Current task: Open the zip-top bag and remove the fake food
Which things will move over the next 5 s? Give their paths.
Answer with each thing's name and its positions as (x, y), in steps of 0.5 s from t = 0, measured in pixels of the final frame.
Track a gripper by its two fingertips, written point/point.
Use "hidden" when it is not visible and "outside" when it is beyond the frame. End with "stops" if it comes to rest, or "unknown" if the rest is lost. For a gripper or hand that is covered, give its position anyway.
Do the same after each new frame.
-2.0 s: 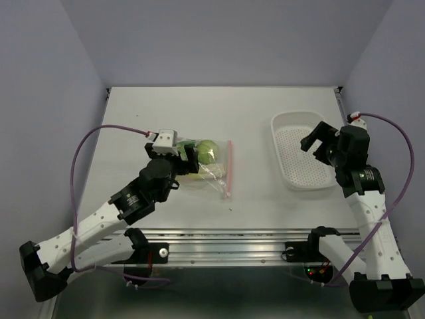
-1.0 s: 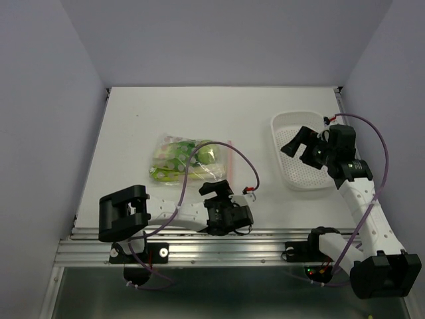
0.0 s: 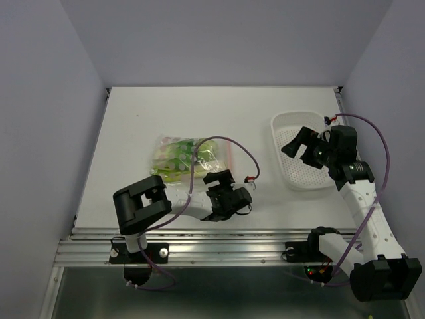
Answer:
clear zip-top bag: (192, 161) (193, 161) (200, 160) (205, 161) (209, 162) (209, 161) (210, 161) (212, 161) (214, 161) (216, 162) (219, 163)
fake celery stalk: (189, 171) (189, 171) (196, 169) (202, 169) (206, 168) (207, 167) (207, 167) (208, 167) (210, 167) (211, 167) (214, 167)
round light green fake cabbage: (207, 151) (207, 150) (216, 151) hidden hidden hidden hidden hidden hidden (227, 168) (229, 169)
dark green fake leafy vegetable: (178, 154) (179, 154) (188, 154) (190, 155) (189, 154) (190, 154) (191, 154) hidden hidden hidden hidden
robot's left gripper: (210, 173)/(219, 190) (214, 180)/(214, 181) (223, 167)/(223, 167) (224, 161)/(224, 161) (226, 160)/(226, 160) (226, 160)/(226, 160) (227, 160)/(227, 160) (228, 159)/(228, 159) (228, 160)/(228, 160) (228, 159)/(228, 159) (227, 157)/(227, 157)
robot's right gripper: (283, 148)/(300, 156) (283, 148)/(301, 156) (279, 150)/(296, 153) (267, 157)/(278, 141) (243, 166)/(251, 141) (239, 167)/(246, 143) (237, 167)/(241, 148) (233, 164)/(236, 153) (234, 158)/(235, 155) (235, 156)/(235, 153) (237, 153)/(238, 151)

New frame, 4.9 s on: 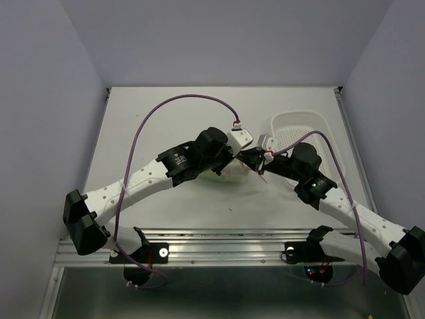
clear zip-top bag: (219, 163) (220, 163) (216, 160) (211, 158) (207, 155) (202, 151) (202, 151) (199, 156) (199, 160) stops
fake celery stalk: (214, 167) (214, 166) (211, 165) (206, 163) (201, 159) (196, 156) (194, 156) (191, 159) (191, 162) stops
round light green fake cabbage: (229, 169) (230, 169) (229, 168) (227, 166) (223, 163) (218, 157) (216, 155) (215, 159) hidden hidden hidden
dark green fake leafy vegetable: hidden hidden (207, 169) (206, 168) (201, 167) (197, 163) (194, 162) (187, 159) stops
robot's left gripper: (227, 158)/(227, 158) (227, 156)/(227, 156) (223, 153)/(223, 153) (215, 148)/(215, 148) (205, 145)/(205, 145) (195, 139)/(195, 139) (193, 137)/(193, 137) (207, 154)/(207, 154) (212, 158)/(212, 158) (214, 161)/(214, 161) (216, 163)/(216, 163)
robot's right gripper: (236, 153)/(237, 151) (238, 152)/(239, 149) (241, 155)/(242, 153) (242, 154)/(243, 152) (242, 156)/(243, 154) (248, 157)/(249, 155) (246, 152)/(247, 150) (242, 159)/(255, 144) (244, 157)/(260, 152) (237, 162)/(249, 161) (228, 165)/(239, 164)

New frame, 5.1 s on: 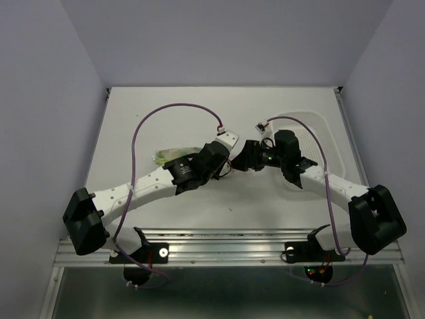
clear zip-top bag: (201, 163) (201, 163) (201, 164) (202, 165) (204, 164) (207, 163) (209, 162) (208, 158) (205, 153) (205, 150) (205, 150)
fake celery stalk: (193, 164) (193, 164) (194, 164) (195, 165) (198, 165) (205, 163) (216, 162) (235, 155) (257, 142) (287, 126) (307, 127)
round light green fake cabbage: hidden hidden hidden hidden hidden (222, 169) (224, 170) (226, 166) (225, 159) (224, 156) (224, 156)
dark green fake leafy vegetable: (185, 158) (185, 158) (185, 158) (186, 159) (188, 159) (191, 157) (193, 156) (192, 152) (190, 149) stops
robot's left gripper: (216, 163)/(216, 163) (217, 164)/(217, 164) (218, 165)/(218, 165) (220, 166)/(220, 166) (220, 167)/(220, 167) (217, 167)/(217, 167) (213, 163)/(213, 163) (210, 160)/(210, 160) (208, 153)/(208, 153) (209, 148)/(209, 148) (209, 147)/(209, 147)
robot's right gripper: (227, 165)/(238, 164) (225, 167)/(234, 167) (225, 171)/(233, 172) (223, 171)/(230, 172) (226, 171)/(231, 172) (233, 169)/(239, 169) (242, 164)/(248, 163) (264, 147)/(272, 146) (279, 142)/(289, 141) (311, 134)/(323, 134) (324, 130)/(338, 132)

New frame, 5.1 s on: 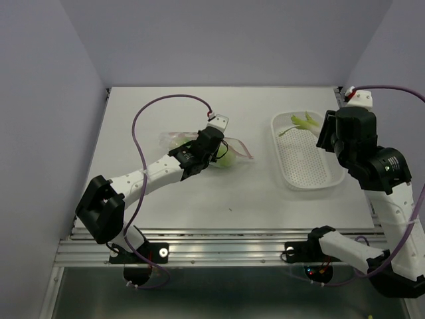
fake celery stalk: (311, 128) (308, 142) (306, 141) (306, 142) (307, 145) (306, 146) stops
robot's right gripper: (327, 132)/(340, 134) (316, 139)/(329, 140) (313, 139)/(325, 140) (315, 139)/(326, 140) (315, 143)/(326, 143) (314, 149)/(325, 149) (311, 150)/(331, 153) (307, 152)/(332, 155) (263, 146)/(281, 144) (234, 155)/(249, 156) (232, 151)/(247, 154)

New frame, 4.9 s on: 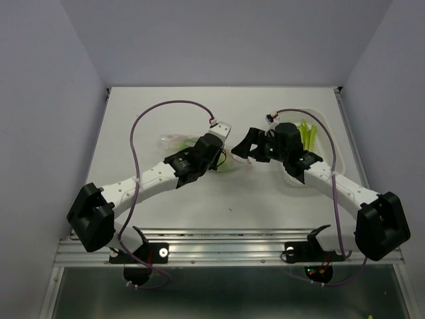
round light green fake cabbage: (222, 159) (222, 160) (221, 162) (222, 163) hidden hidden (232, 158) (243, 158) (294, 131) (292, 132) (290, 132)
robot's right gripper: (232, 151)/(247, 153) (232, 155)/(247, 159) (224, 157)/(240, 160) (217, 161)/(233, 163) (216, 162)/(229, 163) (221, 157)/(231, 159) (232, 159)/(243, 160) (245, 157)/(257, 157) (293, 130)/(306, 135) (292, 129)/(304, 134) (285, 126)/(304, 134)

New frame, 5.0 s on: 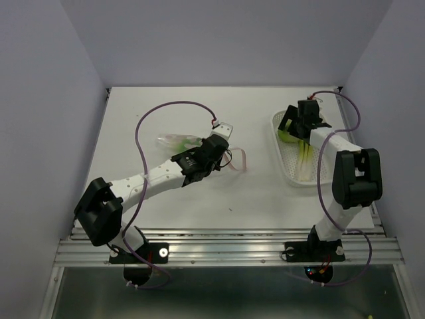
dark green fake leafy vegetable: (187, 145) (187, 146) (187, 146) (188, 147) (188, 147) (189, 148) (193, 148) stops
robot's left gripper: (214, 156)/(214, 156) (215, 156)/(215, 156) (215, 157)/(215, 157) (218, 157)/(218, 157) (218, 157)/(218, 157) (219, 157)/(219, 157) (225, 160)/(225, 160) (226, 161)/(226, 161) (228, 159)/(228, 159) stops
robot's right gripper: (285, 126)/(304, 134) (283, 122)/(302, 129) (246, 157)/(258, 159) (235, 158)/(248, 161) (233, 156)/(243, 159) (226, 157)/(230, 159) (231, 164)/(234, 165) (227, 161)/(231, 162) (223, 159)/(226, 162) (216, 163)/(219, 165) (213, 162)/(217, 165)

